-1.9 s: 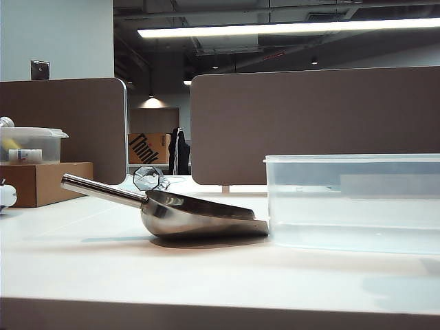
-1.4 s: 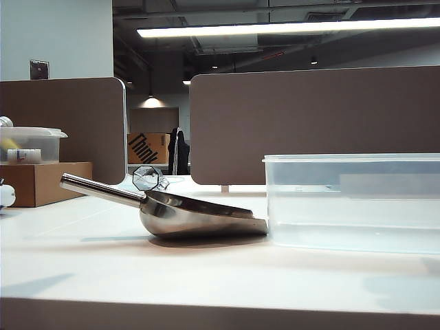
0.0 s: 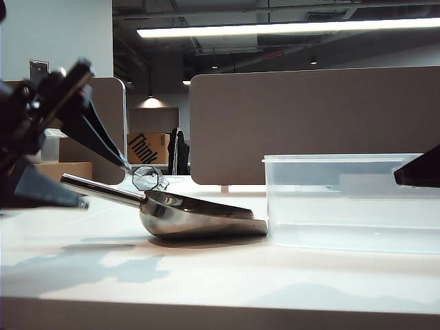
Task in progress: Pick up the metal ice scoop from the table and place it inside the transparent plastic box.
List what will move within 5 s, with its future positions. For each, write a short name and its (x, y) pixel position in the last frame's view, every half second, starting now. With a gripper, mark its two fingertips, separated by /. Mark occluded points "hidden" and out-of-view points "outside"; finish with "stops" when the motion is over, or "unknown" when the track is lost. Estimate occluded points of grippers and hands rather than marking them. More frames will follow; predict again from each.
metal ice scoop: (182, 212) (182, 212) (182, 212) (182, 212) (185, 197) (184, 199) (179, 194) (181, 160) (184, 126) (252, 73) (323, 94)
robot's left gripper: (89, 203)/(128, 167) (86, 186)/(125, 150) (88, 215)/(127, 178) (98, 211)/(132, 175) (113, 170)/(121, 161) (113, 171)/(120, 162) (109, 164)/(116, 154) (110, 141)/(116, 132) (114, 95)/(118, 85) (175, 48)/(178, 36) (240, 61)/(244, 48)
robot's right gripper: (395, 170)/(395, 170) (396, 170)/(396, 170) (395, 171)/(395, 171) (395, 171)/(395, 171) (395, 171)/(395, 171) (396, 139)/(396, 139) (397, 132)/(397, 132) (400, 114)/(400, 114) (404, 96)/(404, 96) outside outside

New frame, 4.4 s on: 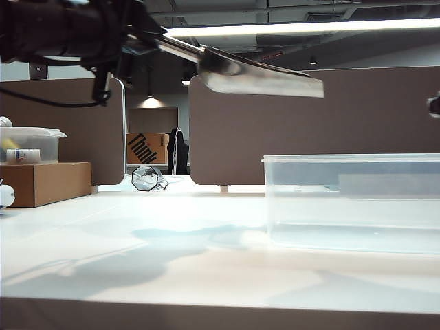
metal ice scoop: (238, 69) (312, 91) (370, 110) (376, 128) (374, 156) (370, 185) (375, 193) (381, 202) (385, 209) stops
robot's left gripper: (164, 46)/(167, 34) (226, 63)/(230, 51) (276, 78)/(281, 66) (287, 104)/(292, 92) (286, 110)/(296, 88) (281, 114)/(296, 78) (253, 82)/(253, 82) outside outside outside outside
robot's right gripper: (432, 104)/(432, 104) outside outside outside outside outside outside outside outside outside outside

